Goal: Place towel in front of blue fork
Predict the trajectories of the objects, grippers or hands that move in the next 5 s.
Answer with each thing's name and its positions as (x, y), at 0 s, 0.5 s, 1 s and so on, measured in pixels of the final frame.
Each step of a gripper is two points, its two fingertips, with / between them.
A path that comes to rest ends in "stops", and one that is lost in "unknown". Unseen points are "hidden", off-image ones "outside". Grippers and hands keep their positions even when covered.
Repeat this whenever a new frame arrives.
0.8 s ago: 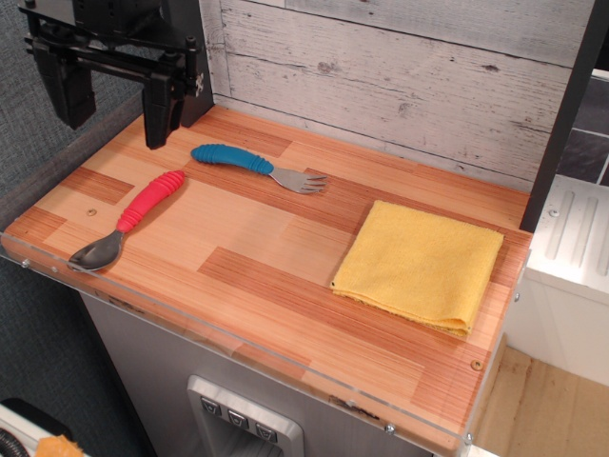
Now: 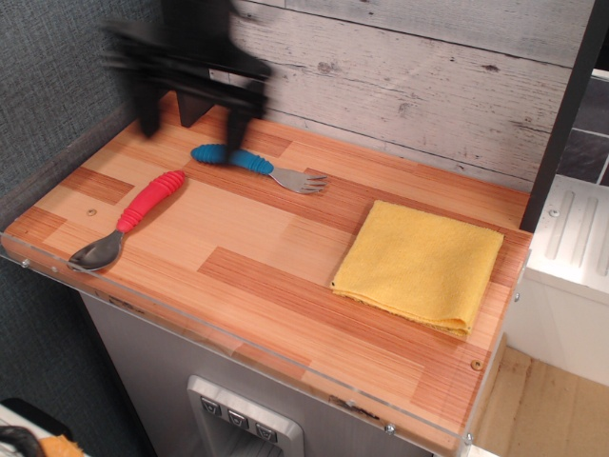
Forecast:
yellow folded towel: (420, 266) (420, 266) (420, 266) (417, 266) (403, 266) (349, 280) (281, 289) (251, 280) (232, 271) (217, 265) (211, 262)
black robot gripper: (148, 136)/(227, 162) (294, 185)/(363, 212) (400, 231)/(440, 247) (421, 256)/(431, 259) (400, 270)/(409, 274) (343, 287)/(352, 291) (273, 292)/(281, 296) (240, 282)/(248, 286) (221, 274)/(229, 278) (207, 268)/(213, 272) (195, 250)/(202, 255)

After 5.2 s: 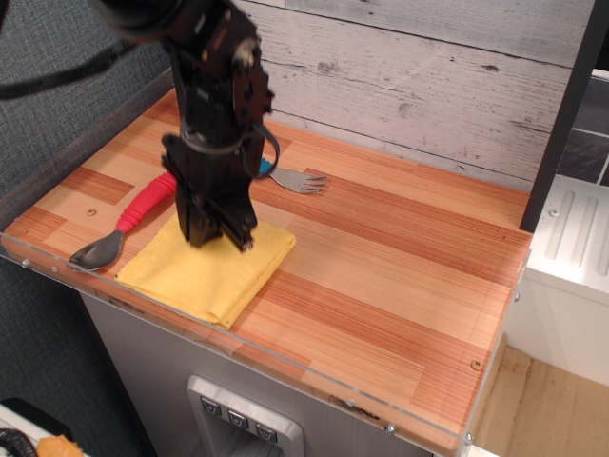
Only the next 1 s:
black robot gripper: (189, 241)/(197, 247) (192, 191)/(222, 221) (211, 153)/(261, 198)

